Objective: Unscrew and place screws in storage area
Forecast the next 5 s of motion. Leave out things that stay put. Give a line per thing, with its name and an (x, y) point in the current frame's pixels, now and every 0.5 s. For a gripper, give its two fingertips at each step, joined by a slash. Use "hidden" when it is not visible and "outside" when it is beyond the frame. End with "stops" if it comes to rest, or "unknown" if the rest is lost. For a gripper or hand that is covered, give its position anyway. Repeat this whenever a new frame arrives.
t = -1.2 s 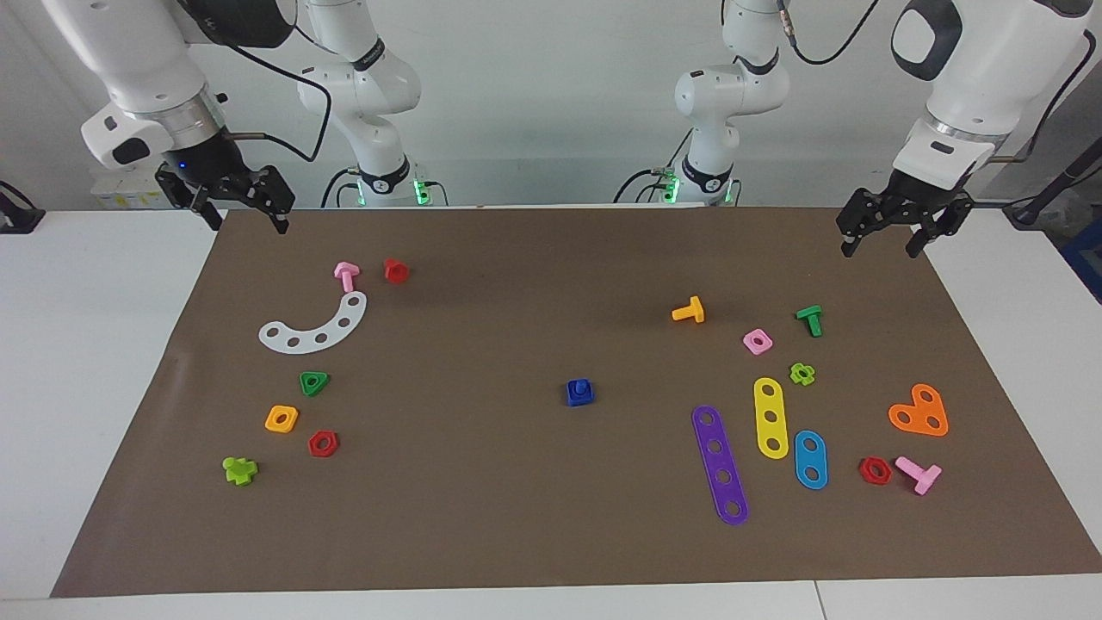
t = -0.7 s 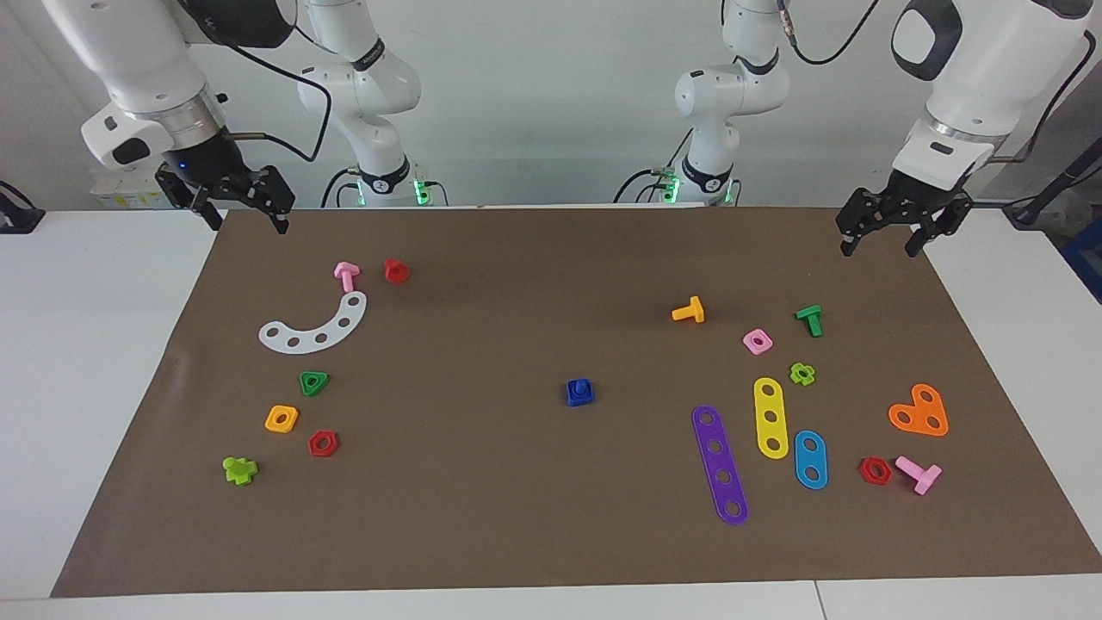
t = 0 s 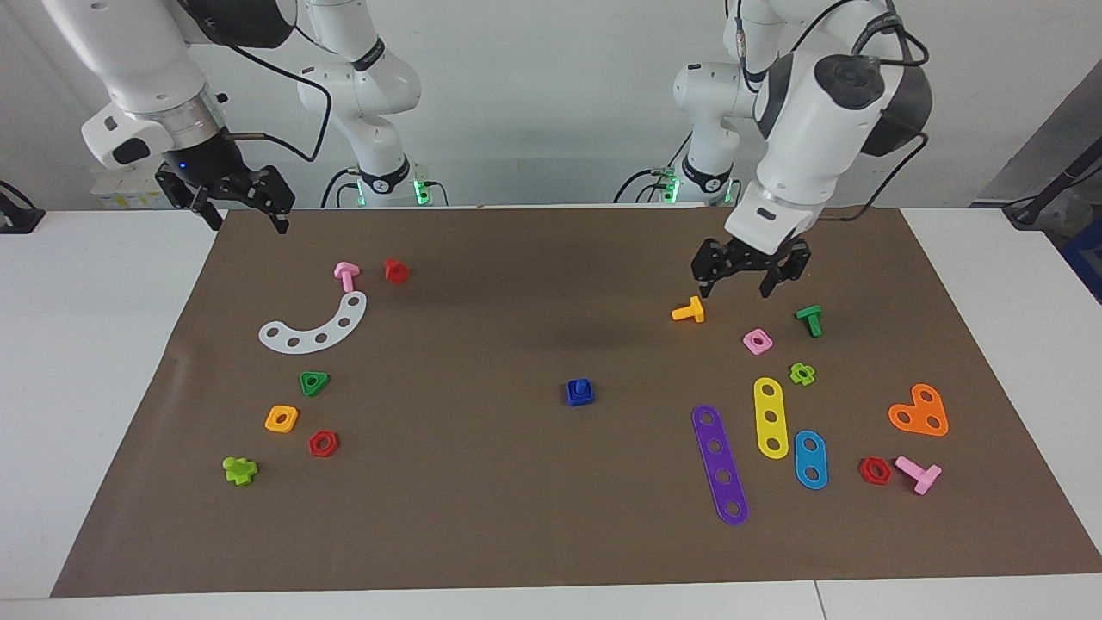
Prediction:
blue square nut: (579, 389) (579, 389) (579, 389) (579, 389) (579, 389) (582, 389) (586, 387) (593, 385) (640, 383) (690, 369) (696, 361)
robot's left gripper: (711, 292)/(766, 291) (628, 352)/(680, 349) (577, 390)/(625, 389) (568, 399)/(613, 398) (567, 398)/(607, 398) (569, 395)/(600, 396) (574, 392)/(598, 392) (578, 387)/(602, 386) (649, 390)/(673, 386) (692, 364)/(715, 365) (688, 361)/(710, 363)
robot's right gripper: (219, 225)/(281, 229) (219, 225)/(281, 229) (219, 225)/(281, 229) (218, 225)/(280, 229) (219, 226)/(280, 229) (219, 225)/(280, 229) (219, 225)/(280, 229) (221, 226)/(282, 230) (254, 228)/(317, 230) (419, 279)/(478, 282) (533, 348)/(586, 348)

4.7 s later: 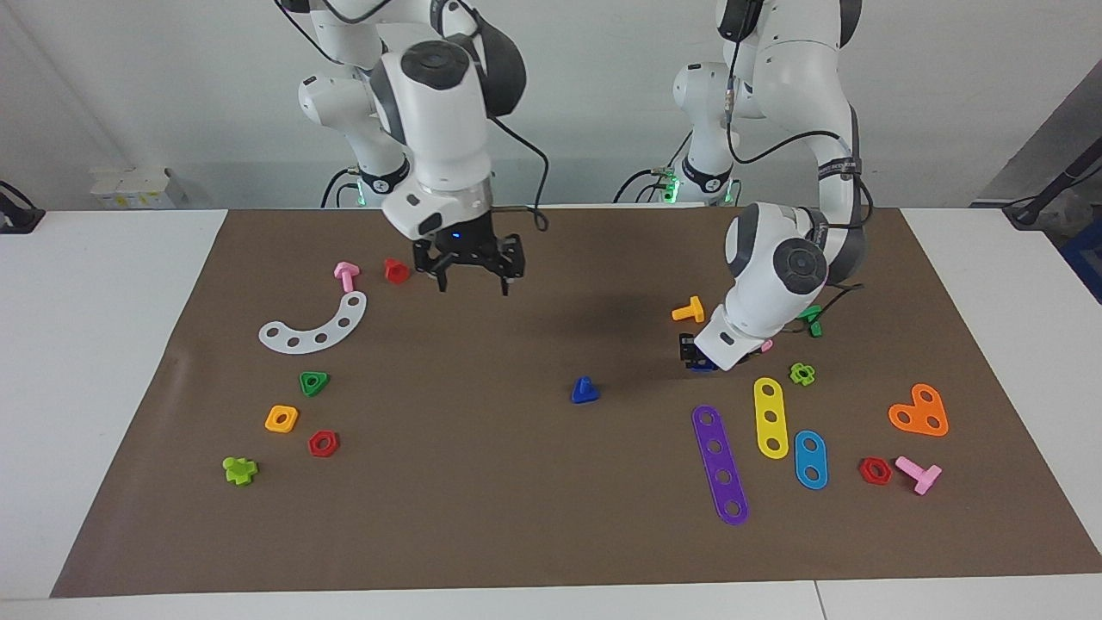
blue triangular-head screw: (584, 391) (584, 391) (584, 391) (584, 391) (558, 397) (410, 371) (378, 373) stops
robot's left gripper: (688, 364)/(711, 365) (684, 359)/(722, 362) (719, 347)/(767, 349) (793, 287)/(847, 286) (817, 254)/(874, 252) stops
robot's right gripper: (496, 315)/(551, 317) (556, 371)/(607, 369) (571, 388)/(607, 387) (576, 389)/(594, 388) (560, 394)/(571, 394) (399, 366)/(411, 366) (357, 371)/(367, 371) (363, 372)/(372, 372) (346, 374)/(382, 374) (276, 332)/(332, 336) (211, 260)/(269, 266)

